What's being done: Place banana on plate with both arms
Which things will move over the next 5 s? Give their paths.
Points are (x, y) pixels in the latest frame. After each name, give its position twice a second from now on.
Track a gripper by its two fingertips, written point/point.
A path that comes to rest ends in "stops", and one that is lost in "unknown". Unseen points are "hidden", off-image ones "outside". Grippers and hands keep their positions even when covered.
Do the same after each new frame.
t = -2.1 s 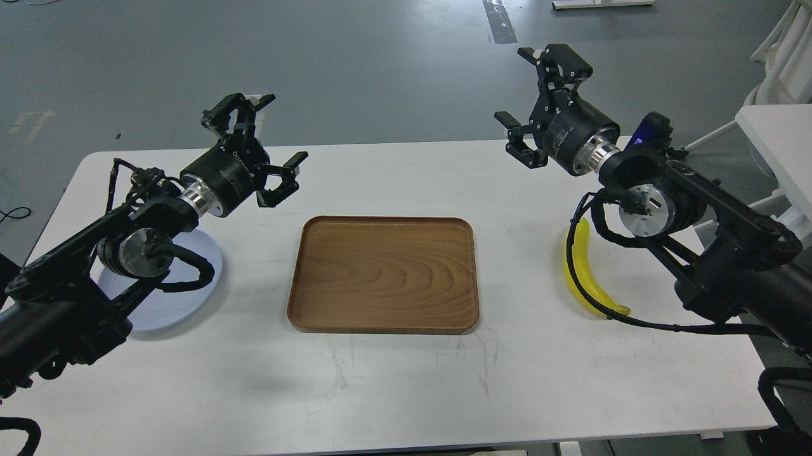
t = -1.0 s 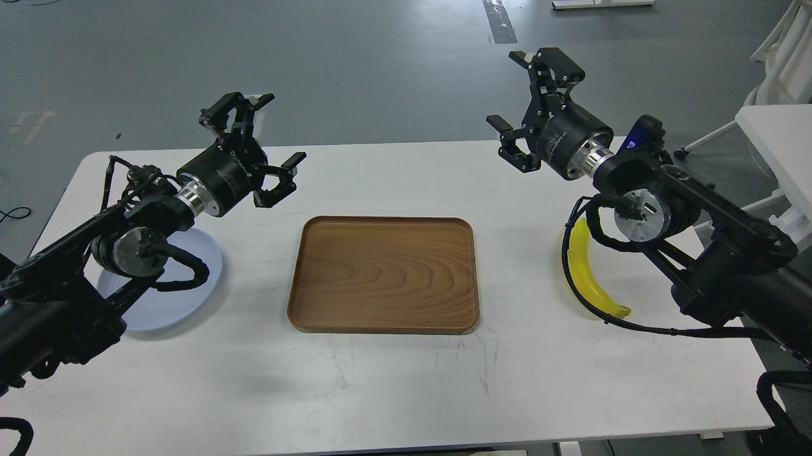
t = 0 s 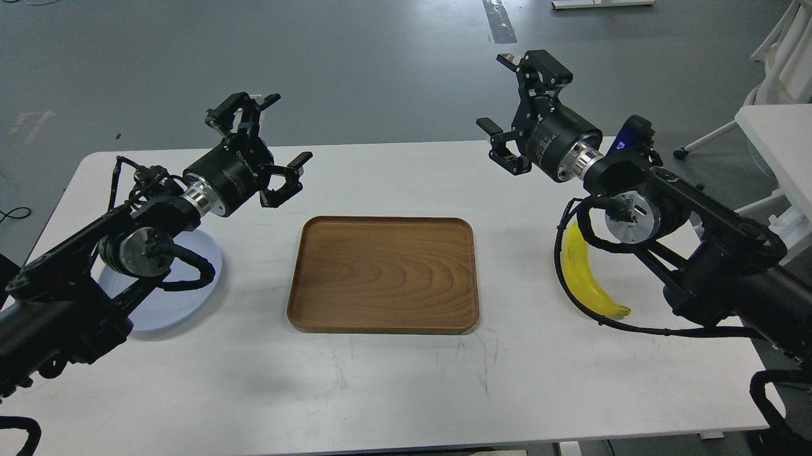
robot's left gripper: (272, 92)/(305, 145) (280, 96)/(312, 148) (280, 92)/(312, 145) (281, 93)/(313, 145) (290, 80)/(319, 134) (303, 55)/(278, 86) (185, 171)/(137, 174) (122, 230)/(76, 248) (131, 244)/(86, 259) (140, 259)/(94, 271) (122, 264)/(86, 275)
robot's right gripper: (502, 58)/(481, 117) (502, 57)/(481, 116) (508, 55)/(485, 113) (515, 49)/(492, 108) (514, 52)/(491, 111) (544, 42)/(518, 101) (549, 41)/(523, 100) (547, 44)/(522, 102) (547, 44)/(522, 103) (554, 41)/(528, 100) (567, 44)/(541, 103)

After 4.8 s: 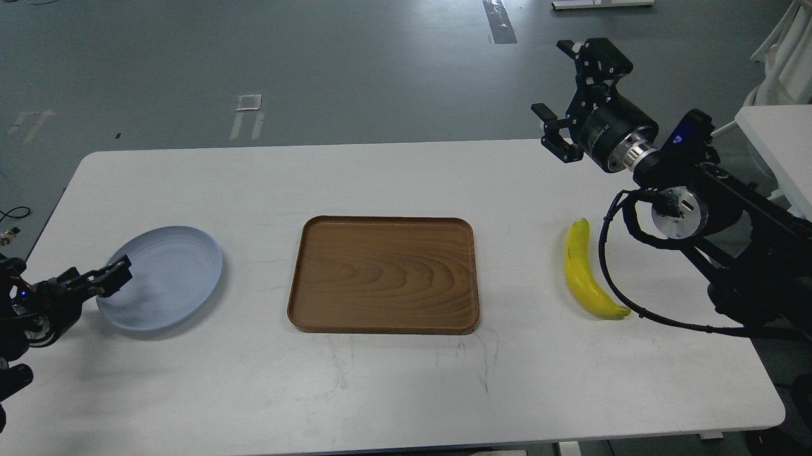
light blue plate: (160, 279) (163, 279) (167, 279) (166, 275) (274, 210) (353, 238) (377, 258) (392, 264) (397, 270) stops
robot's left gripper: (126, 257)/(82, 269) (109, 277)/(96, 281) (115, 279)/(115, 279) (115, 264)/(115, 264) (225, 172)/(225, 172) (328, 213)/(328, 213) (340, 225)/(340, 225) (357, 227)/(349, 225) (372, 222)/(338, 218) (340, 95)/(318, 124) (326, 7)/(347, 69)
robot's right gripper: (563, 43)/(537, 102) (568, 50)/(542, 108) (571, 56)/(546, 112) (577, 56)/(551, 112) (583, 45)/(555, 102) (588, 43)/(560, 101) (590, 42)/(562, 100) (598, 39)/(569, 97) (599, 39)/(570, 97) (593, 42)/(566, 99) (595, 63)/(599, 109)

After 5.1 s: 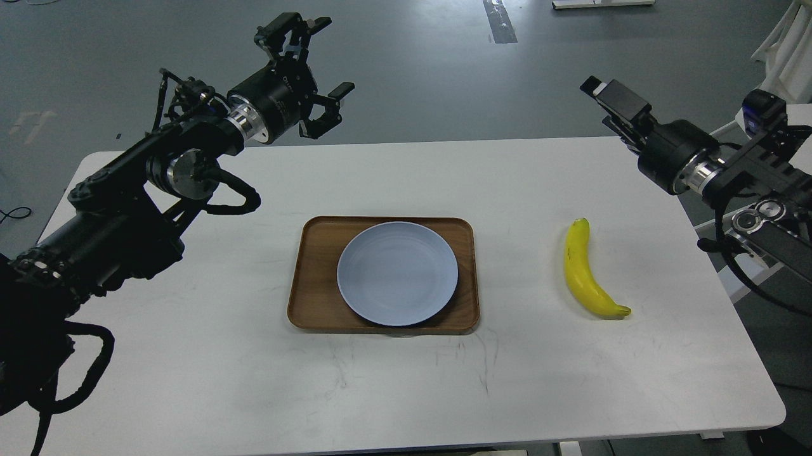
yellow banana: (587, 274) (587, 274) (587, 274) (587, 274) (587, 274) (595, 272) (595, 267) (533, 190) (416, 209) (410, 247) (410, 267)
robot's left gripper: (323, 15)/(349, 75) (319, 38)/(348, 94) (314, 46)/(343, 101) (316, 50)/(342, 107) (311, 60)/(339, 115) (306, 71)/(335, 124) (307, 75)/(335, 128) (311, 83)/(338, 136) (303, 78)/(331, 130) (299, 75)/(327, 127) (295, 75)/(323, 127)
robot's right gripper: (586, 85)/(605, 116) (584, 168)/(624, 170) (587, 205)/(628, 213) (582, 222)/(623, 230) (572, 238)/(612, 247) (577, 263)/(592, 265) (585, 260)/(585, 260) (522, 169)/(522, 169) (408, 219)/(409, 218) (391, 256)/(420, 242) (383, 235)/(422, 223)

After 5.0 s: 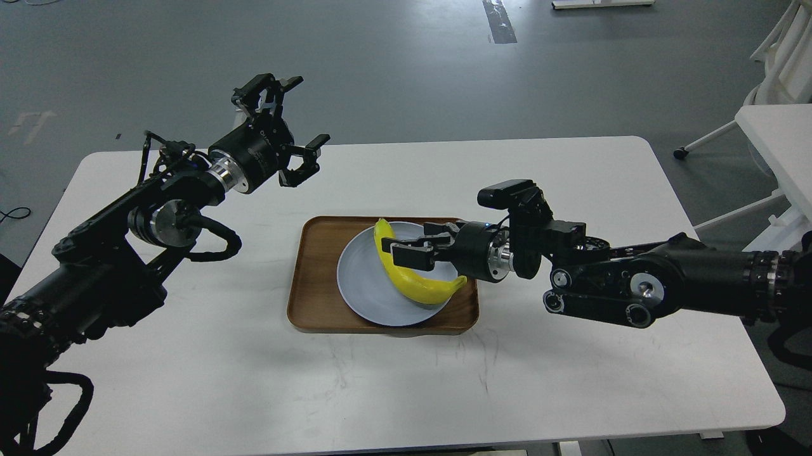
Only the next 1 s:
robot's left gripper: (295, 75)/(323, 127) (291, 68)/(321, 121) (265, 66)/(303, 115)
robot's right gripper: (385, 242)/(423, 229) (482, 16)/(485, 73) (578, 9)/(543, 69)

